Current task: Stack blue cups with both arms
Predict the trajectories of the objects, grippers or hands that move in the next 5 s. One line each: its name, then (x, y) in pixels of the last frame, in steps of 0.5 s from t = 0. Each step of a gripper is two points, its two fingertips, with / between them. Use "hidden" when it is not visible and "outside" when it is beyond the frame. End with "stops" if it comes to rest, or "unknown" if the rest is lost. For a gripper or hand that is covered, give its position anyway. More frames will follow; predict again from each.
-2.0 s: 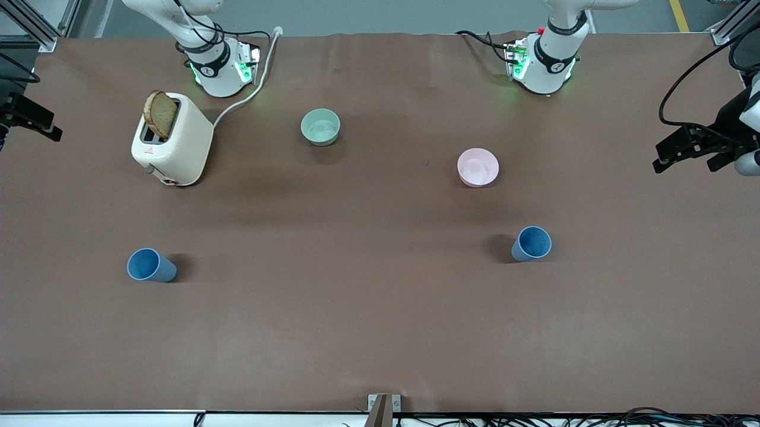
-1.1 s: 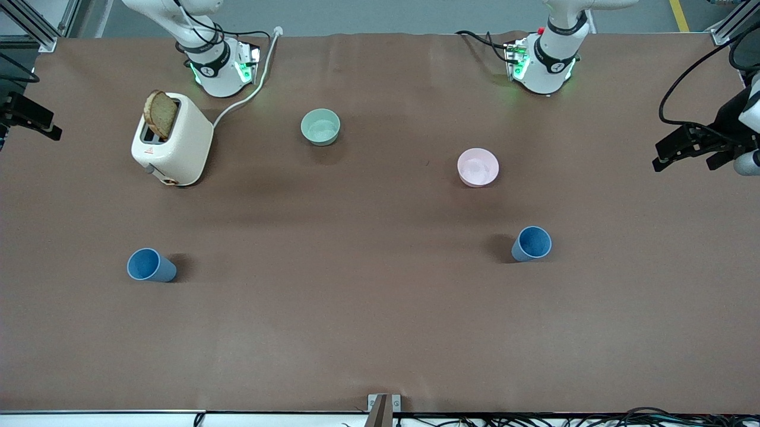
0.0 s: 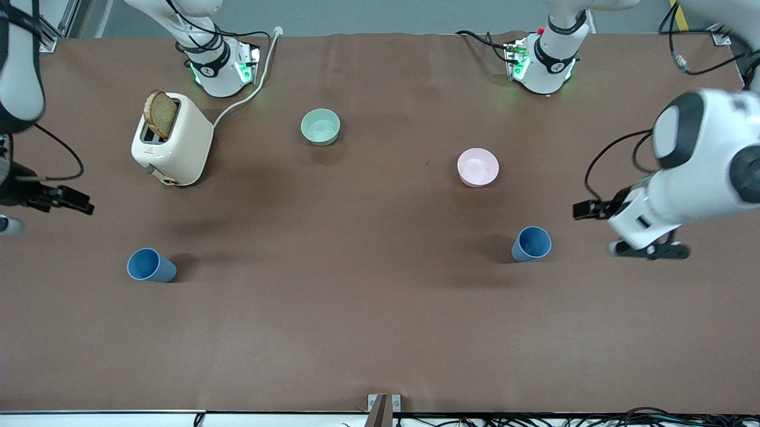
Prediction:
blue cup: (151, 266) (151, 266) (151, 266) (151, 266) (152, 266) (147, 263) (131, 254) (106, 231) (84, 186) (131, 170) (224, 182)
blue cup: (531, 244) (531, 244) (531, 244) (531, 247) (522, 254) (503, 260) hidden (365, 216) stops
robot's left gripper: (578, 216)/(619, 217) (543, 243)/(578, 245) (536, 246)/(569, 248) (541, 247)/(556, 248) (546, 260)/(548, 260) (469, 252)/(471, 253) (391, 226)/(393, 227) (372, 217)/(378, 221) (397, 212)/(428, 230) (548, 261)/(591, 267) (671, 226)/(722, 223)
robot's right gripper: (49, 207)/(89, 209) (85, 246)/(120, 248) (101, 265)/(134, 267) (115, 267)/(144, 269) (133, 268)/(145, 268) (142, 267)/(143, 267) (122, 258)/(123, 258) (94, 235)/(96, 235) (64, 187)/(65, 187) (91, 168)/(92, 168) (213, 182)/(215, 182)

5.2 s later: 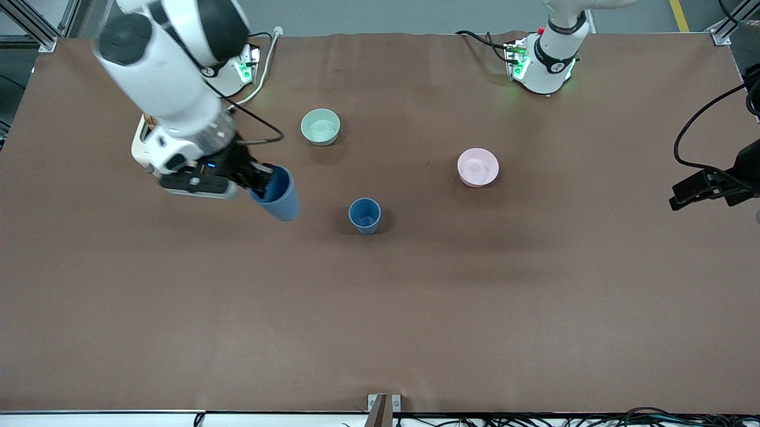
blue cup: (274, 193) (335, 202) (358, 203) (363, 206) (364, 208) stops
robot's left gripper: (674, 205)/(725, 201) (659, 195)/(709, 192) (659, 191)/(709, 188) (655, 187)/(704, 184) (652, 183)/(701, 180) (650, 182)/(699, 180) (649, 182)/(698, 180) (649, 182)/(698, 180) (653, 182)/(703, 180) stops
robot's right gripper: (262, 195)/(263, 195) (319, 204)/(320, 204) (342, 205)/(343, 205) (347, 206)/(348, 206) (349, 204)/(350, 205) (347, 204)/(350, 204) (332, 205)/(358, 206) (255, 207)/(291, 213) (97, 188)/(135, 197) (8, 158)/(52, 165) (18, 133)/(65, 138)

